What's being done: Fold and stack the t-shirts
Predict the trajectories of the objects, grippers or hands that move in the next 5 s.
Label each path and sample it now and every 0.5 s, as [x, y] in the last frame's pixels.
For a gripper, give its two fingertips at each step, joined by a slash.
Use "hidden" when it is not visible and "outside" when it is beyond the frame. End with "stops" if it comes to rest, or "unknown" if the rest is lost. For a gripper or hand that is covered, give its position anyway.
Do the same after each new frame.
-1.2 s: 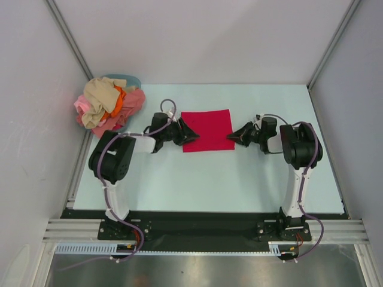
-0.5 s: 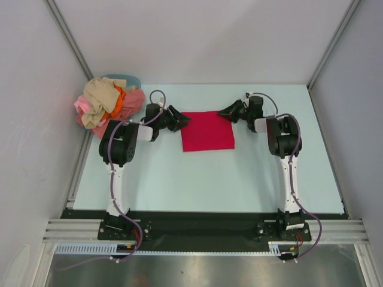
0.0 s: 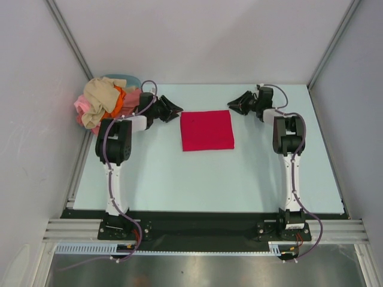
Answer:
folded red t-shirt: [207, 130] [207, 130] [207, 130] [207, 130] [208, 130] [216, 132] [261, 140] [296, 162] [305, 170] stops
robot's left gripper: [178, 115]/[182, 110] [169, 123]/[174, 119] [164, 155]/[170, 153] [165, 161]/[171, 159] [167, 161]/[173, 159] [168, 161]/[173, 158] [171, 167]/[175, 165] [173, 172]/[176, 171] stops
robot's right gripper: [229, 104]/[230, 107] [234, 102]/[240, 108] [228, 109]/[235, 115] [222, 113]/[227, 116] [226, 117]/[226, 117] [238, 124]/[238, 124] [289, 142]/[289, 142] [323, 178]/[323, 178] [328, 192]/[328, 192] [331, 193]/[331, 193] [332, 190]/[332, 190]

